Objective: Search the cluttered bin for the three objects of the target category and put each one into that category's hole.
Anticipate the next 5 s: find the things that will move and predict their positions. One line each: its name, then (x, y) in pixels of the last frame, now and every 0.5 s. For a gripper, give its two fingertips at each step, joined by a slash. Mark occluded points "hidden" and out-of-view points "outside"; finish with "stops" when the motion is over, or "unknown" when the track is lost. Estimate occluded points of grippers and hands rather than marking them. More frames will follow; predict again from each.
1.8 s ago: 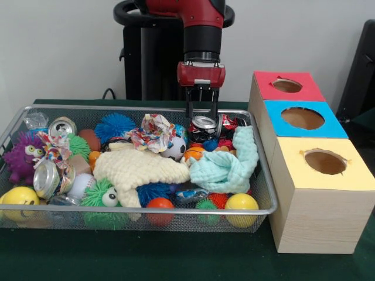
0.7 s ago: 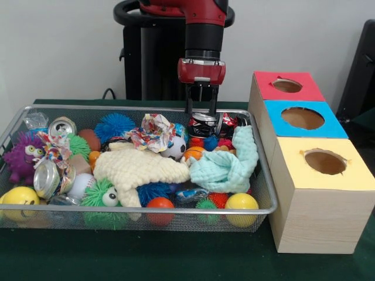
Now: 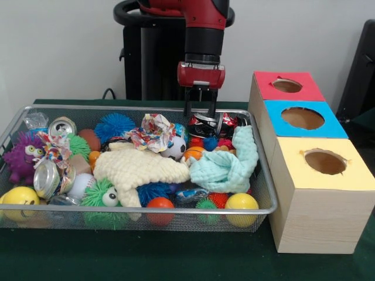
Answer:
crushed red and black can: (202, 125) (202, 126) (201, 127) (201, 128) (201, 130) (202, 132) (202, 134) (203, 132) (200, 132) stops
gripper: (206, 116)/(189, 115) (205, 120)/(188, 119) (205, 125)/(188, 123) (205, 127)/(188, 125) (204, 129)/(187, 127) (206, 128)/(188, 126) (206, 129)/(187, 127) (206, 132)/(187, 130) (212, 142)/(192, 139) (224, 149)/(203, 147) (223, 156)/(202, 153)

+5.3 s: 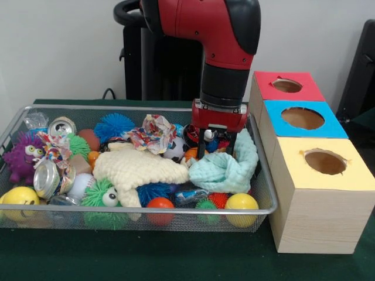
gripper: (221, 160)/(201, 158) (220, 162)/(201, 160) (220, 163)/(200, 161) (220, 163)/(200, 161) (221, 163)/(201, 161) (221, 162)/(201, 160) (221, 162)/(201, 159) (222, 161)/(202, 158) (224, 159)/(205, 157) (227, 151)/(208, 150) (230, 146)/(212, 145)

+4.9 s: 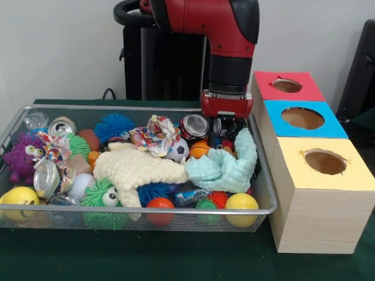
mint green cloth: (226, 166) (226, 166) (226, 167) (225, 168) (225, 169) (224, 172) (224, 175) (224, 175) (223, 175) (223, 174) (224, 171)
gripper: (230, 146)/(212, 145) (232, 148)/(214, 147) (234, 152)/(216, 151) (234, 153)/(216, 152) (235, 156)/(216, 155) (236, 161)/(217, 160) (237, 169)/(217, 167) (235, 170)/(218, 169) (222, 173)/(222, 173) (222, 172)/(222, 172) (222, 155)/(222, 155)

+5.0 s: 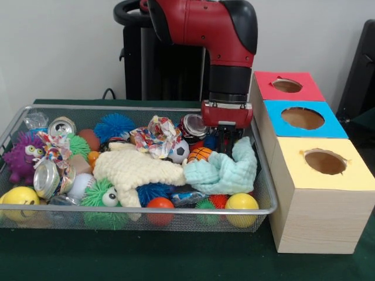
gripper: (222, 156)/(222, 156) (222, 142)/(222, 142) (221, 127)/(221, 127) (222, 113)/(222, 113) (228, 110)/(216, 110) (232, 110)/(214, 110) (231, 115)/(214, 115) (230, 124)/(213, 124) (231, 129)/(214, 129) (233, 131)/(215, 130) (232, 131)/(217, 131)

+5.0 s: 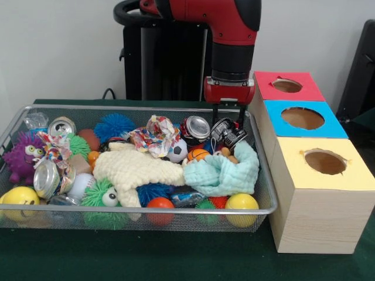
gripper: (233, 131)/(216, 131) (229, 131)/(219, 131) (230, 133)/(217, 132) (232, 134)/(213, 134) (228, 131)/(209, 130) (229, 128)/(209, 127) (230, 129)/(209, 128) (230, 142)/(208, 140) (238, 162)/(213, 160) (241, 174)/(217, 173) (237, 183)/(215, 182)

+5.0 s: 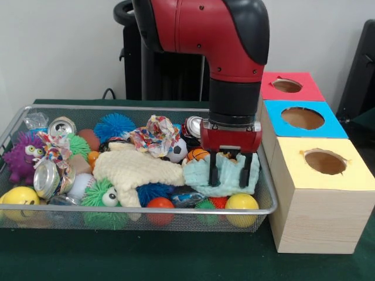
mint green cloth: (224, 173) (224, 174) (223, 174) (222, 172) (204, 133) (179, 83) (149, 39) (135, 27) (117, 29) (99, 32) (91, 70)
gripper: (237, 185)/(214, 184) (235, 187)/(213, 187) (224, 188)/(224, 188) (223, 184)/(223, 184) (208, 138)/(208, 138) (175, 69)/(175, 69) (140, 19)/(140, 19) (125, 8)/(125, 8) (105, 9)/(105, 9) (87, 12)/(87, 12) (101, 18)/(76, 16)

